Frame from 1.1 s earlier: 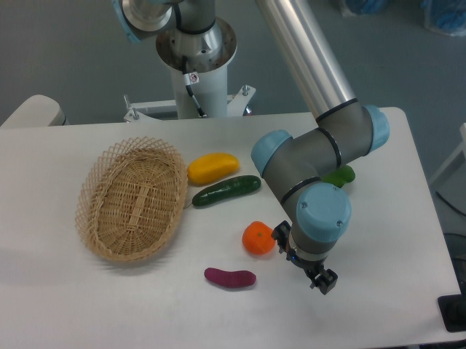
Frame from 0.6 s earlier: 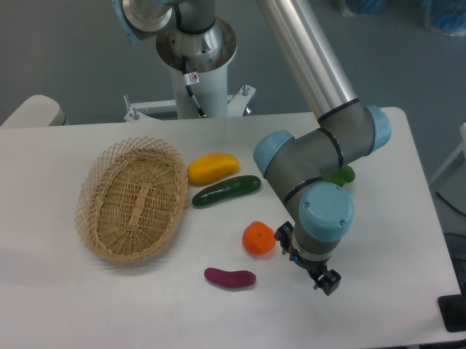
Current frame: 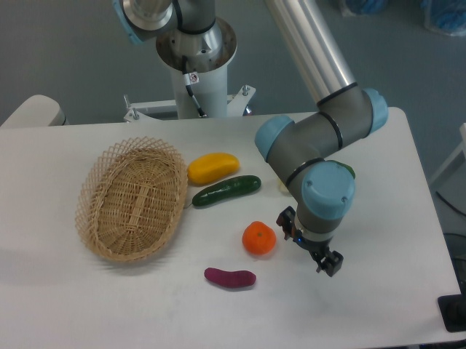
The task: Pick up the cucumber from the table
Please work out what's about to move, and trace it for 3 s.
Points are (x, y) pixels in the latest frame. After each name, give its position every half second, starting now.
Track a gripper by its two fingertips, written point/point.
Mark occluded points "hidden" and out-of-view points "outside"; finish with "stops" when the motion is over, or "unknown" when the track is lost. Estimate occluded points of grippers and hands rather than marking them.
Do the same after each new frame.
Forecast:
dark green cucumber: (226, 190) (226, 190) (226, 190) (226, 190) (227, 193) (232, 201) (260, 219)
gripper: (320, 266)/(291, 237) (305, 253)/(277, 224) (280, 212)/(258, 183) (262, 197)/(242, 170) (245, 191)/(234, 177) (250, 190)/(249, 189) (282, 204)/(281, 203)

